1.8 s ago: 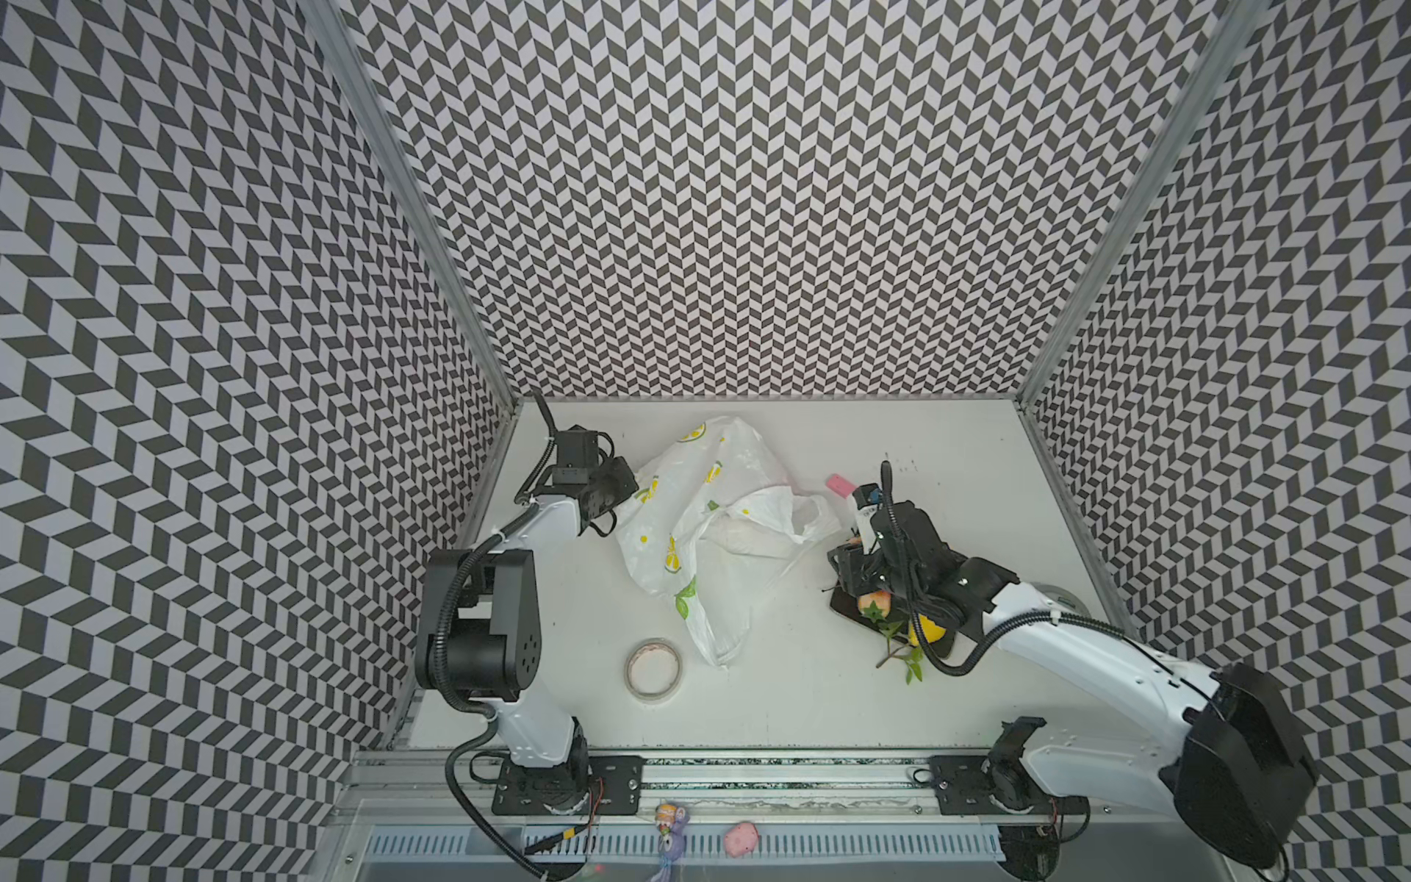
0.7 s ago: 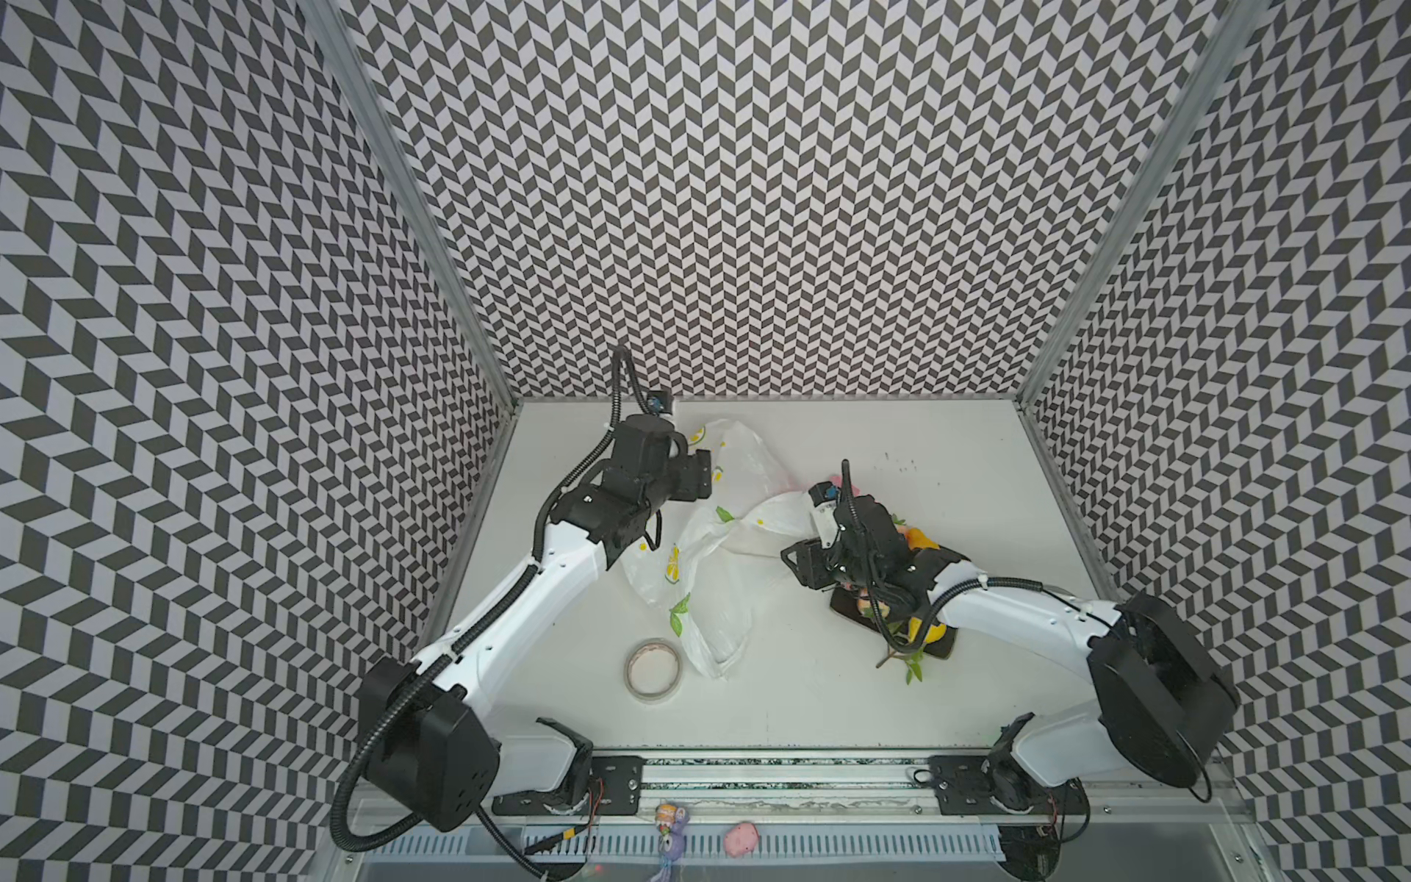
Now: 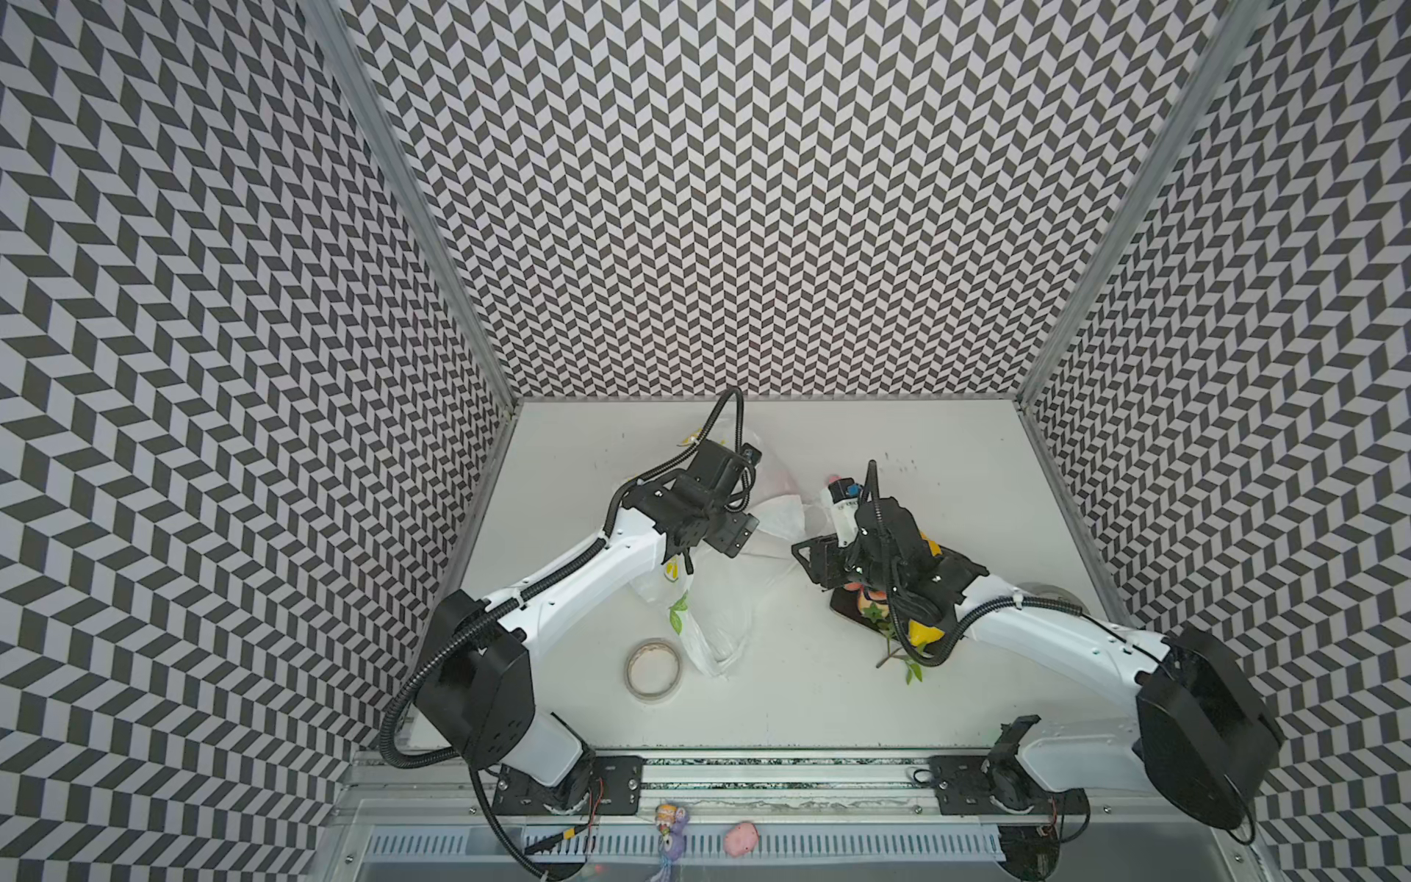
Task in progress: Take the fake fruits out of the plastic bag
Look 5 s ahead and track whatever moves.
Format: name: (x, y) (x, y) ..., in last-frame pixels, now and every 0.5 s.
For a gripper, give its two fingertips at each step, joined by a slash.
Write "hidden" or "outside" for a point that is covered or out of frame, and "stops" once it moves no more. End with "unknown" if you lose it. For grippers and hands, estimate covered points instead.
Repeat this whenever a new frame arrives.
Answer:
robot's left gripper: (702, 497)/(742, 526) (701, 509)/(737, 539) (708, 518)/(715, 524) (726, 480)/(726, 480) (736, 482)/(736, 482) (740, 485)/(740, 486) (717, 480)/(755, 497) (639, 432)/(686, 421) (669, 427)/(710, 416) (700, 442)/(724, 436) (737, 426)/(737, 426)
robot's right gripper: (793, 549)/(816, 544) (797, 548)/(820, 544) (800, 546)/(823, 542) (775, 556)/(796, 542) (745, 536)/(772, 528) (739, 504)/(773, 508) (749, 496)/(782, 507) (744, 490)/(775, 504) (744, 494)/(774, 507) (745, 501)/(776, 513) (758, 503)/(790, 513)

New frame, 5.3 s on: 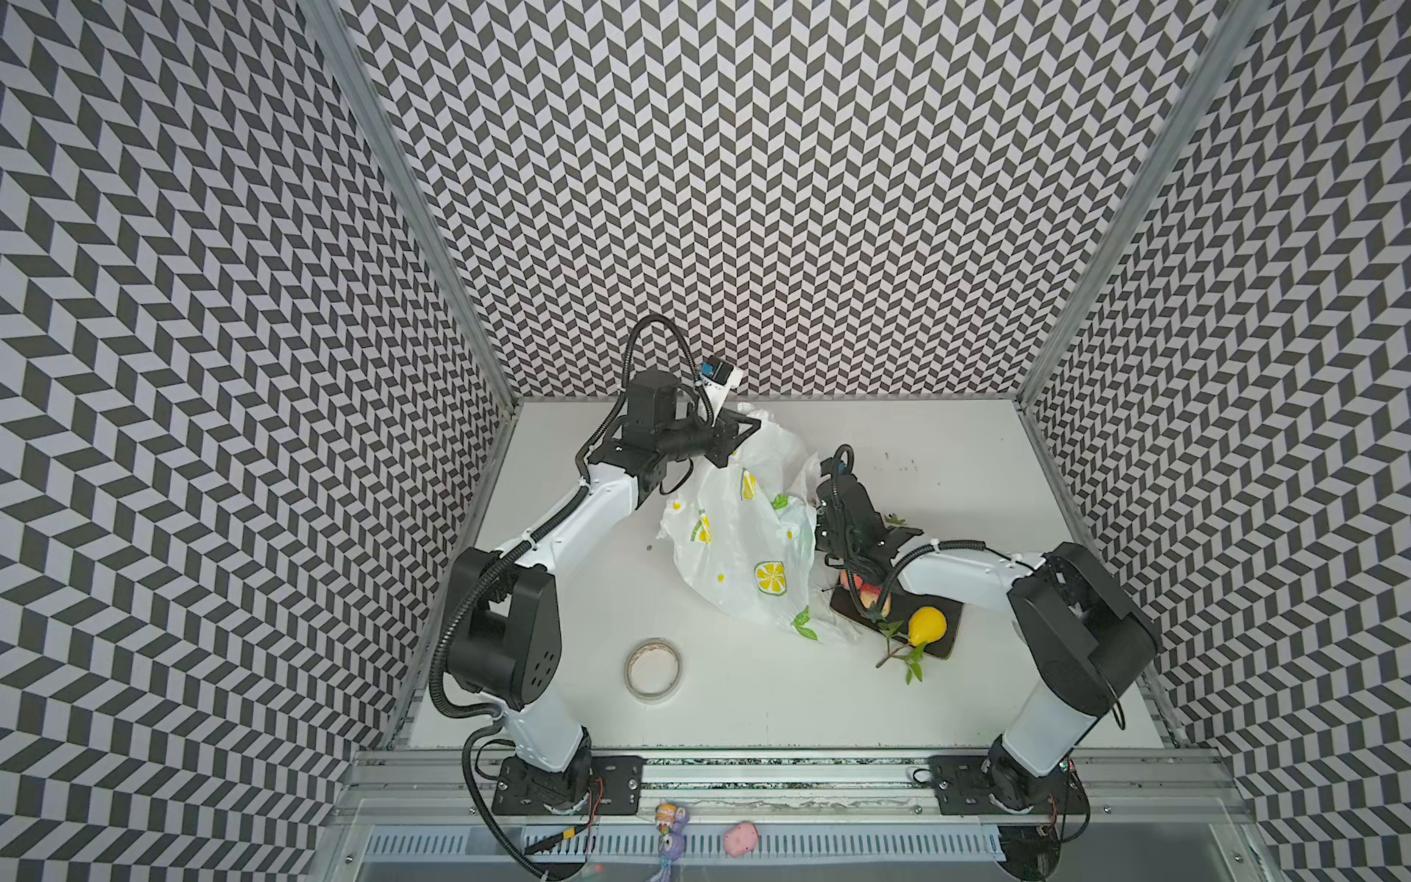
robot's left gripper: (758, 423)/(759, 423) (722, 434)/(724, 435) (665, 391)/(712, 393) (741, 460)/(789, 463) (762, 527)/(815, 537) (771, 535)/(812, 550) (747, 554)/(748, 555) (741, 540)/(742, 540) stops
robot's right gripper: (773, 514)/(806, 521) (768, 522)/(802, 527) (770, 524)/(804, 524) (790, 523)/(823, 524) (824, 545)/(856, 552) (853, 554)/(888, 565) (812, 531)/(845, 533) (792, 529)/(826, 527) stops

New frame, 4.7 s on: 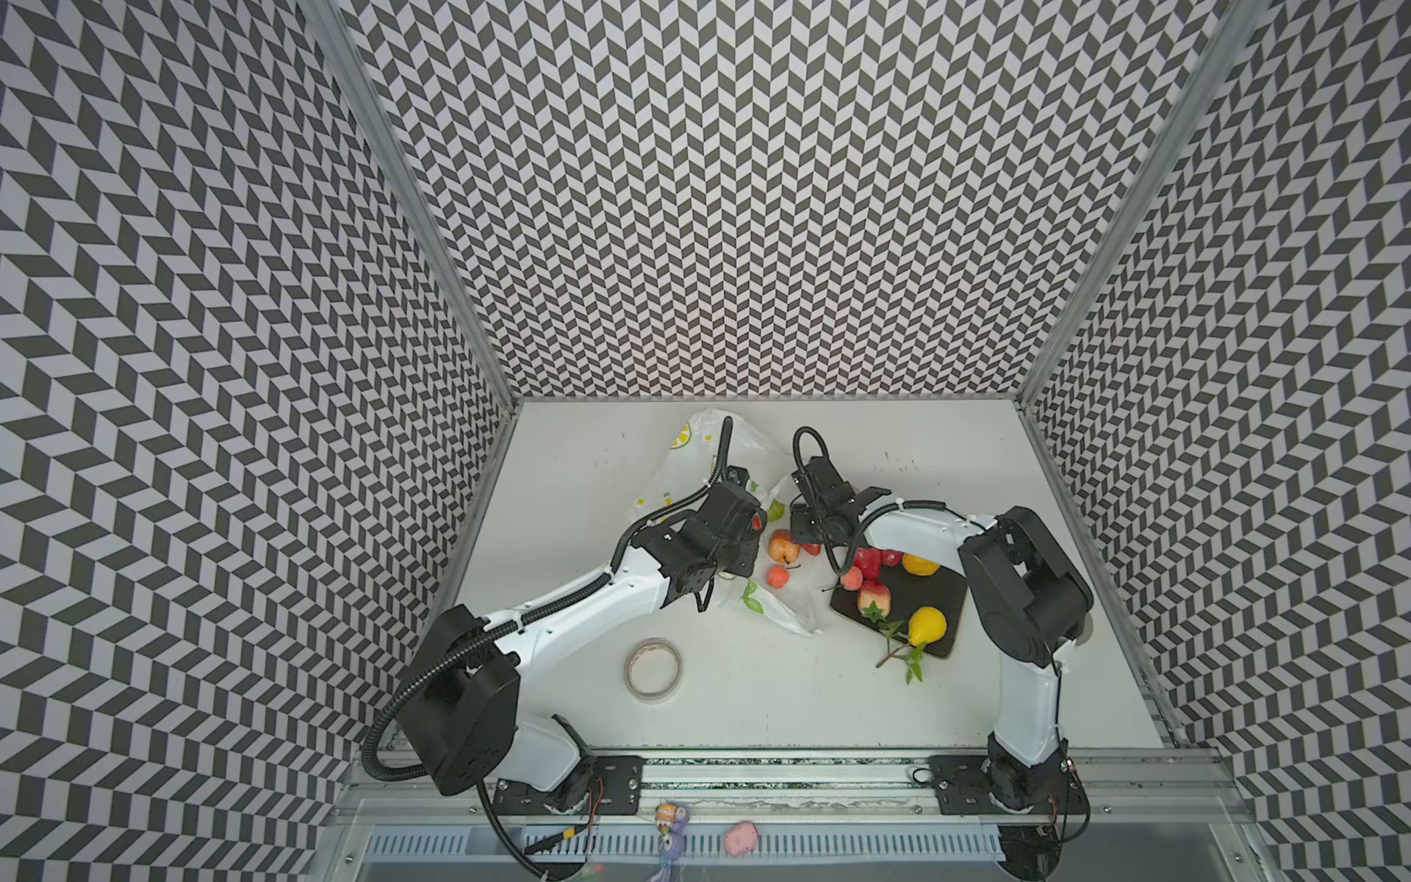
red strawberry: (809, 538) (816, 536) (853, 548) (900, 571) (900, 580) stops
robot's right gripper: (795, 524)/(820, 524) (800, 520)/(822, 520) (831, 538)/(854, 538) (886, 553)/(912, 557) (882, 548)/(910, 552) (878, 532)/(912, 537) (782, 545)/(812, 537) (765, 542)/(800, 542) (763, 541)/(793, 543) (763, 539)/(788, 541) (791, 539)/(817, 540)

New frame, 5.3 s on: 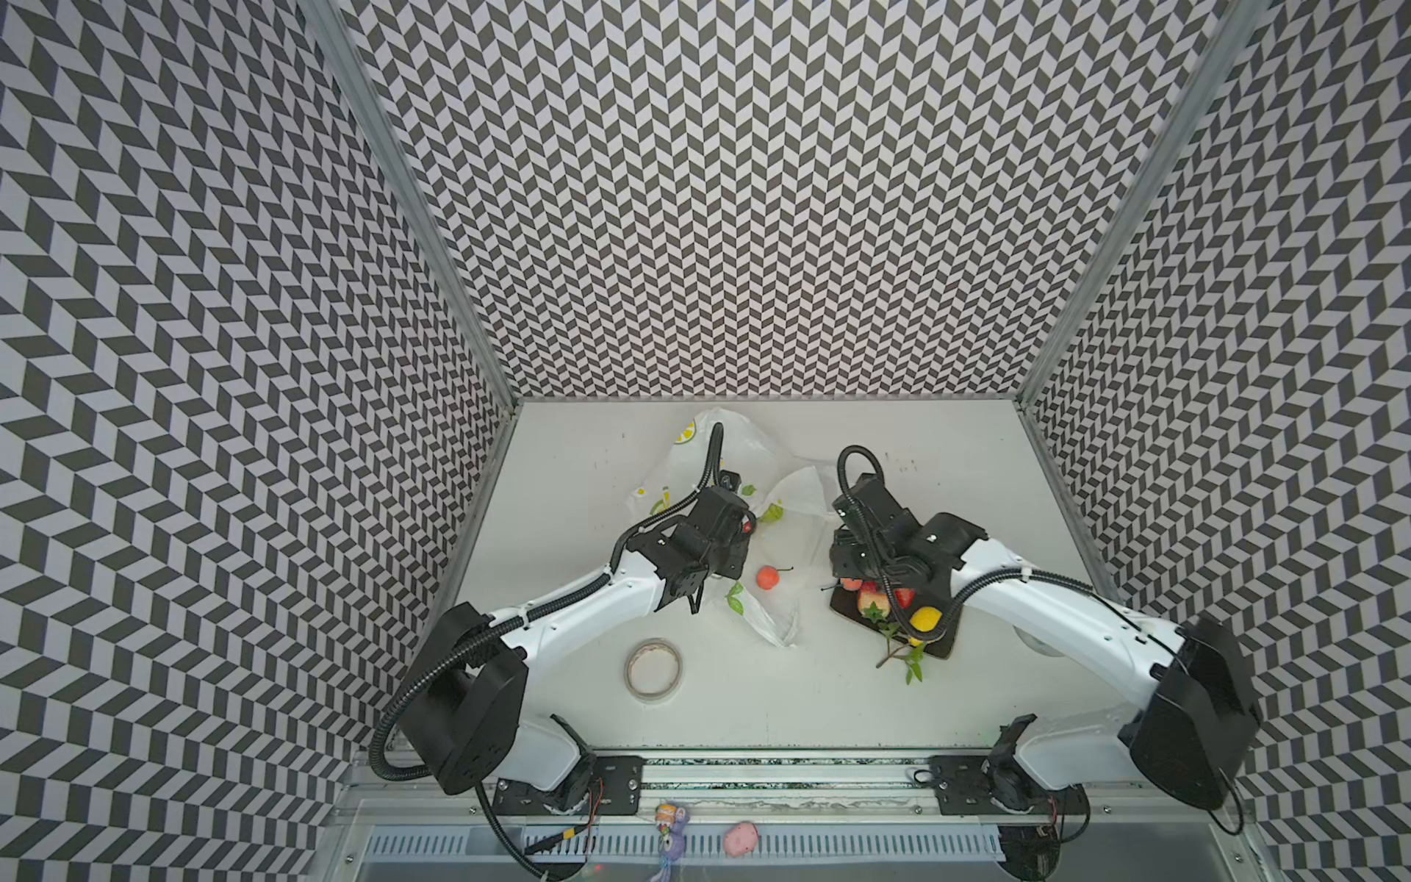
robot's right gripper: (836, 551)/(863, 554) (945, 562)/(972, 577) (953, 577)/(975, 597) (936, 577)/(966, 607) (944, 528)/(974, 550) (806, 560)/(835, 551) (762, 588)/(784, 565) (774, 595)/(780, 563) (763, 593)/(766, 565) stops

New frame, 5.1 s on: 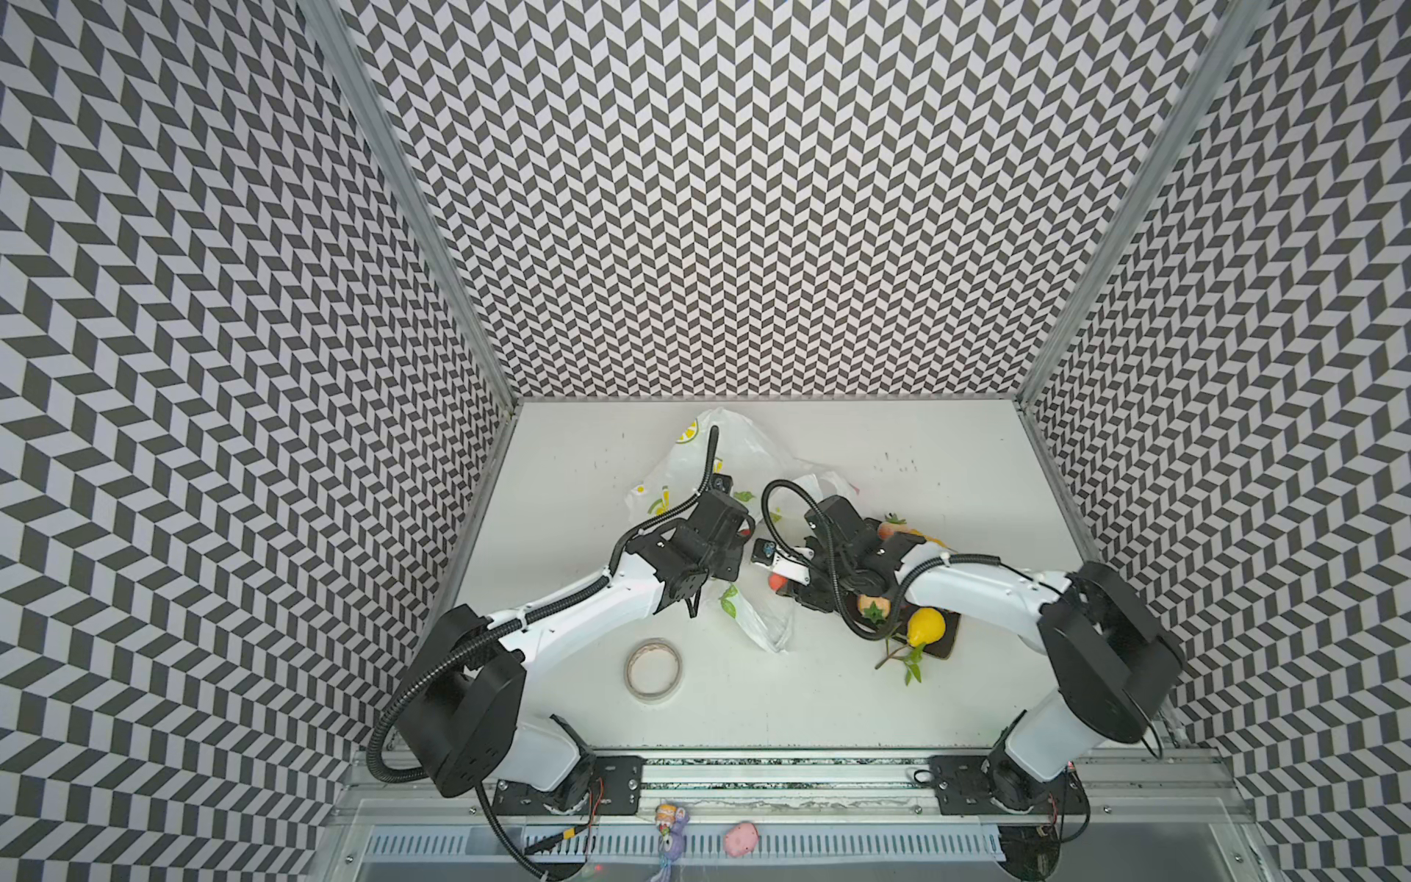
small orange-red cherry: (778, 582) hidden hidden hidden hidden hidden hidden hidden (928, 578) stops
robot's right gripper: (778, 592)/(781, 574) (867, 559)/(877, 543) (926, 571)/(938, 557) (928, 587)/(942, 572) (921, 582)/(942, 560) (820, 547)/(838, 530) (762, 534)/(791, 531) (751, 503)/(790, 513) (750, 486)/(788, 503) (744, 482)/(777, 499) (762, 495)/(789, 506)

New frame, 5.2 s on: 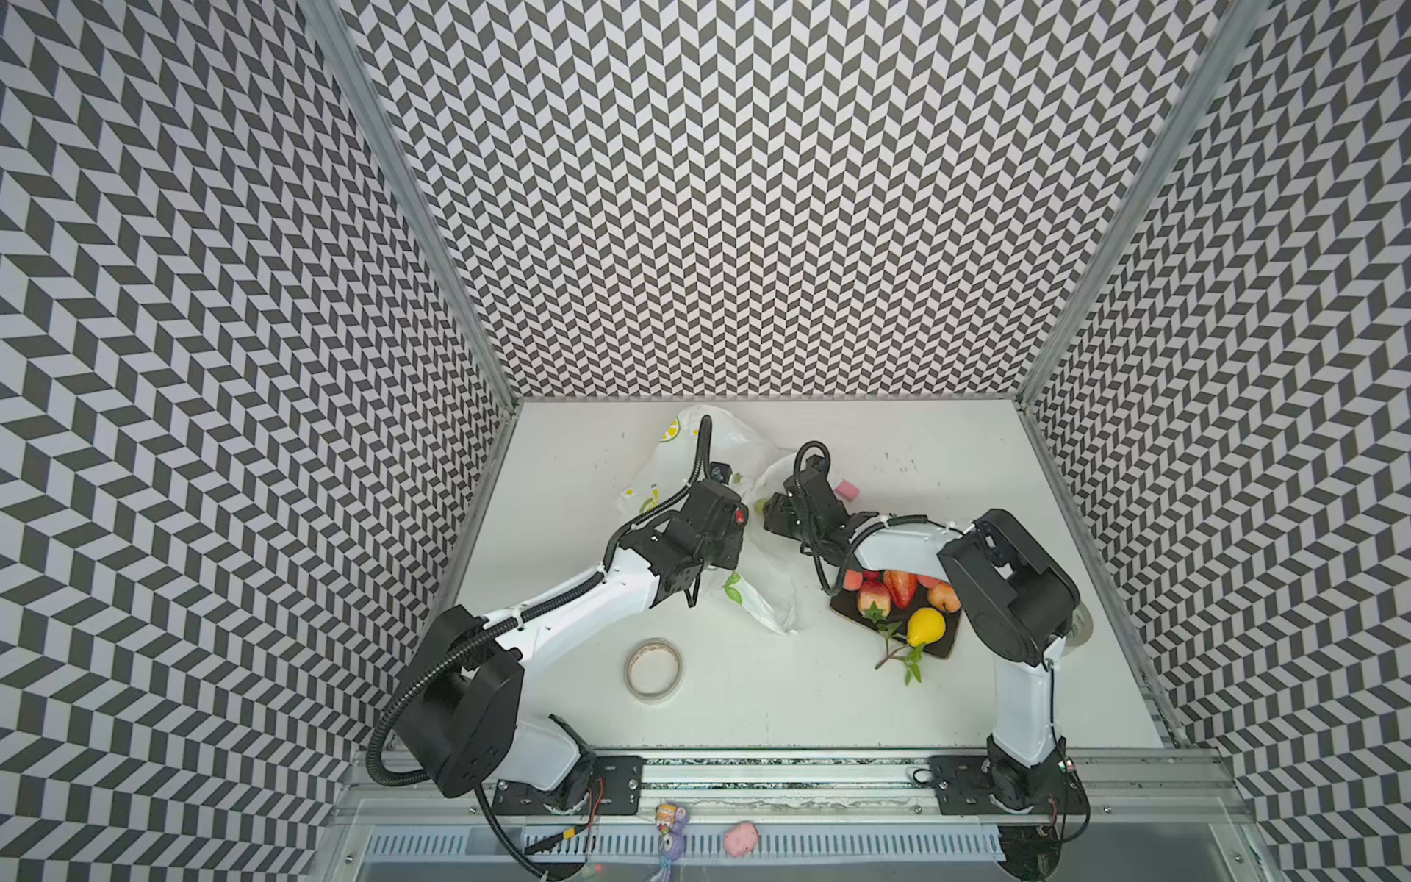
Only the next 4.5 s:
green pear: (769, 509) (777, 515) (815, 521) (877, 526) (893, 533) (891, 542) (895, 553) hidden hidden hidden
robot's right gripper: (768, 506)/(795, 515) (771, 514)/(798, 518) (809, 528)/(837, 531) (889, 521)/(919, 530) (892, 534)/(921, 543) (888, 535)/(925, 546) (892, 512)/(930, 520) (799, 558)/(828, 548) (761, 555)/(786, 546) (733, 530)/(762, 523)

